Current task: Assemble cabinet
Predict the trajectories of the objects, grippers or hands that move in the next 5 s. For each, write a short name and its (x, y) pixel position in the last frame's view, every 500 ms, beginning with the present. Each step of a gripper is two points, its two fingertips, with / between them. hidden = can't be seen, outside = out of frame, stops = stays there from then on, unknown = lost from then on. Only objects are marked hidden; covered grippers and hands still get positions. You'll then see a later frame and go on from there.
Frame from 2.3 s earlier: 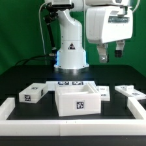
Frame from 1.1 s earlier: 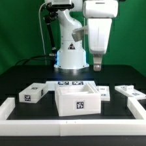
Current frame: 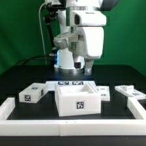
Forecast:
white cabinet body: (77, 99) (77, 99) (77, 99) (77, 99) (77, 99) (77, 99) (78, 99) (86, 102) (93, 105) (106, 109) (112, 110)
gripper: (86, 73)/(77, 68) (84, 78)/(75, 72) (81, 82)/(74, 76) (81, 86)/(74, 79) (82, 94)/(75, 85) (80, 92)/(76, 88) (78, 90)/(78, 89) (78, 90)/(78, 90) (90, 96)/(90, 96) (108, 98)/(108, 98) (115, 100)/(115, 100)

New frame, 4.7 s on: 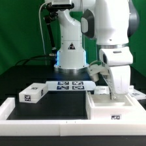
gripper: (113, 99)/(113, 99) (113, 99)/(113, 99) (114, 103)/(111, 96) (115, 98)/(109, 89) (118, 83)/(113, 76) (130, 85)/(123, 79) (133, 86)/(122, 82) (137, 86)/(124, 82) (138, 91)/(125, 86) (134, 91)/(126, 87) (130, 89)/(129, 89)

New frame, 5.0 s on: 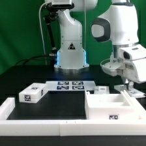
white cabinet door: (129, 91) (126, 89) (118, 81) (115, 82) (113, 82) (109, 85) (109, 85) (111, 88) (111, 88) stops
gripper: (130, 89)/(129, 89) (126, 87)/(125, 86) (117, 78)/(117, 78) (116, 79)/(116, 78) (112, 80)/(112, 79) (110, 83)/(109, 82) (109, 83)/(109, 82) (111, 85)/(111, 85) (112, 85)/(111, 85) (111, 87)/(110, 87) (111, 87)/(110, 86)

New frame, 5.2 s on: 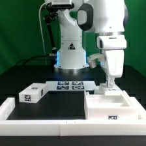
white cabinet body: (110, 110) (112, 110) (112, 110) (113, 109) (114, 110) (116, 110) stops
white cabinet door: (111, 89) (115, 90) (115, 90) (118, 94) (121, 96) (124, 99) stops
gripper: (111, 87)/(111, 86) (116, 87)/(116, 87) (115, 87)/(115, 87) (118, 92)/(118, 91) (122, 96)/(121, 95) (124, 98)/(124, 97) (124, 101)/(121, 95) (125, 102)/(119, 92) (121, 87)/(116, 79) (109, 74)/(107, 69) (107, 86)/(106, 79)

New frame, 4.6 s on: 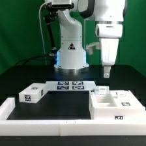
white cabinet door: (102, 93) (102, 93) (102, 93) (102, 93) (102, 91) (99, 85) (98, 85) stops
gripper: (108, 76)/(106, 71) (107, 88)/(106, 81) (103, 93)/(103, 87) (103, 91)/(103, 90) (103, 90)/(103, 89) (101, 81)/(101, 81) (99, 80)/(99, 79) (97, 83)/(97, 82) stops

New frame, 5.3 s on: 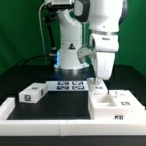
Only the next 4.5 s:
white cabinet door: (97, 86) (98, 87) (99, 89) (100, 92) (101, 93) (105, 98) (104, 99) stops
gripper: (98, 83)/(97, 82) (98, 84)/(98, 83) (99, 87)/(99, 86) (100, 89)/(100, 89) (101, 90)/(100, 89) (105, 96)/(104, 95) (105, 97)/(105, 96) (105, 100)/(102, 94) (103, 87)/(100, 81) (103, 78)/(104, 74)

